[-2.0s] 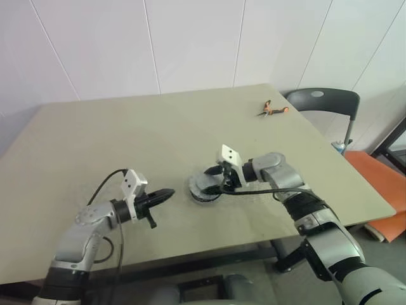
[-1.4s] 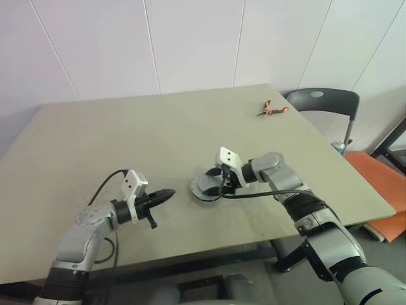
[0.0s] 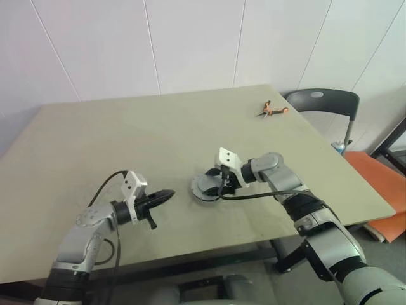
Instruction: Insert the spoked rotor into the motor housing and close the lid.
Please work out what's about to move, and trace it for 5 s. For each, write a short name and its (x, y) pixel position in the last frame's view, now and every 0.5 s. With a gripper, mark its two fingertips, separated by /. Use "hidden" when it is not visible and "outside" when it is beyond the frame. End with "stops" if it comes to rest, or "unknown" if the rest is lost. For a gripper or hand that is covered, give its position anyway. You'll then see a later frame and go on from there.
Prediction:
grey round lid: (207, 187) (209, 188) (210, 188) (212, 190) stops
grey motor housing: (206, 192) (208, 192) (209, 193) (211, 194) stops
left gripper: (175, 192)/(172, 191) (175, 192)/(172, 191) (177, 192)/(174, 191) (185, 187)/(182, 187) (201, 187)/(198, 186) (209, 189)/(206, 188) (213, 190)/(209, 189) (216, 192)/(213, 191) (217, 192)/(213, 191) (216, 189)/(213, 189) (214, 185)/(210, 184)
right gripper: (202, 193)/(205, 173) (204, 194)/(206, 175) (205, 195)/(207, 176) (208, 197)/(210, 177) (209, 197)/(212, 178) (211, 198)/(213, 178) (211, 199)/(215, 179) (212, 200)/(217, 179) (217, 196)/(221, 175) (227, 194)/(234, 178) (225, 195)/(230, 191)

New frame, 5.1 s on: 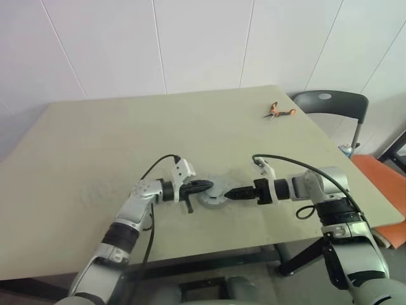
grey round lid: (214, 189) (209, 190) (202, 189) (196, 185) (183, 175) (186, 172) stops
grey motor housing: (214, 194) (209, 194) (202, 193) (197, 189) (187, 180) (192, 178) stops
left gripper: (214, 184)/(210, 183) (210, 183)/(207, 182) (203, 172)/(199, 172) (171, 142)/(167, 143) (142, 158)/(139, 160) (141, 152)/(138, 155) (174, 140)/(159, 143) (158, 140)/(139, 137) (150, 165)/(129, 159) (155, 166)/(135, 160) (156, 167)/(136, 161)
right gripper: (224, 195)/(228, 194) (215, 179)/(224, 188) (212, 184)/(217, 189) (206, 177)/(211, 183) (188, 158)/(193, 163) (178, 152)/(181, 158) (171, 130)/(176, 132) (178, 162)/(185, 145) (176, 183)/(182, 162) (174, 180)/(183, 161) (177, 179)/(187, 162)

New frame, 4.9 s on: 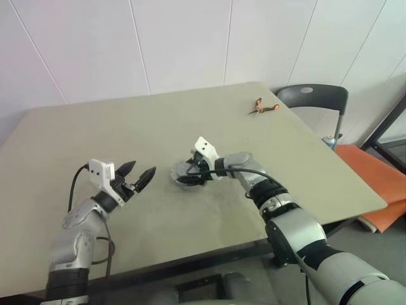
grey round lid: (186, 173) (189, 174) (190, 174) (195, 174) (196, 174) (199, 174) stops
grey motor housing: (190, 178) (192, 179) (192, 179) (193, 179) (196, 179) (197, 178) stops
left gripper: (156, 167)/(136, 161) (156, 166)/(136, 161) (169, 173)/(149, 166) (166, 173)/(147, 167) stops
right gripper: (176, 179)/(186, 161) (181, 178)/(189, 163) (181, 177)/(190, 164) (190, 179)/(196, 163) (190, 179)/(197, 163) (193, 178)/(199, 163) (192, 177)/(199, 162) (191, 176)/(199, 161) stops

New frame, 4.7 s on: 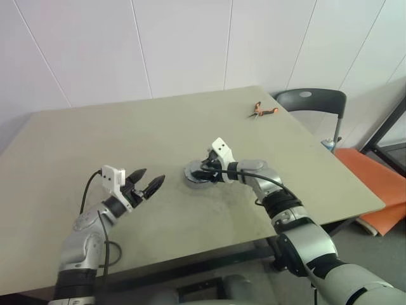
left gripper: (165, 175)/(147, 168) (165, 175)/(147, 169) (165, 175)/(147, 169) (165, 177)/(147, 170) (166, 178)/(148, 171) (167, 179)/(148, 172) (167, 180)/(149, 173) (167, 180)/(149, 173) (167, 181)/(150, 174) stops

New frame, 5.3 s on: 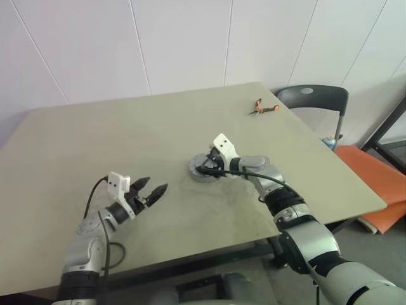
grey round lid: (204, 166) (204, 166) (207, 168) (207, 169) (207, 167) (206, 166) (206, 166) (207, 165) (207, 166) (207, 166) (213, 167)
grey motor housing: (204, 170) (204, 170) (207, 172) (207, 172) (207, 171) (206, 170) (206, 169) (207, 168) (207, 170) (207, 170) (213, 171)
right gripper: (195, 168)/(206, 155) (196, 168)/(206, 155) (199, 170)/(209, 158) (198, 172)/(208, 160) (198, 169)/(207, 159) (197, 167)/(207, 158) (197, 167)/(206, 158) (198, 167)/(208, 155) (199, 168)/(210, 156) (199, 168)/(209, 156) (206, 170)/(215, 157)

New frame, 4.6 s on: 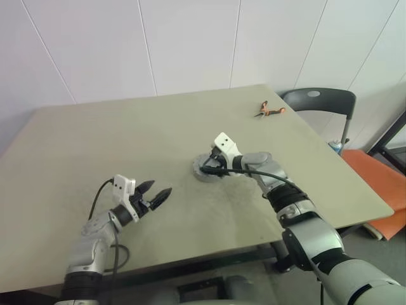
grey round lid: (207, 166) (214, 167) (223, 168) (232, 172) (241, 176) (241, 177) (239, 178) (236, 178) (229, 178) (220, 183) (206, 188)
grey motor housing: (207, 170) (214, 171) (223, 172) (232, 176) (241, 180) (240, 181) (237, 181) (233, 181) (227, 183) (219, 188) (210, 190)
left gripper: (172, 188)/(155, 180) (173, 187)/(156, 180) (174, 187)/(157, 180) (174, 188)/(157, 180) (175, 188)/(158, 181) (176, 189)/(159, 182) (178, 191)/(161, 183) (179, 192)/(162, 184) stops
right gripper: (199, 168)/(209, 156) (207, 170)/(217, 157) (217, 172)/(226, 158) (227, 177)/(233, 161) (237, 182)/(241, 165) (236, 182)/(240, 166) (235, 183)/(238, 167) (232, 183)/(235, 167) (227, 182)/(229, 165) (217, 188)/(218, 170) (202, 195)/(203, 177)

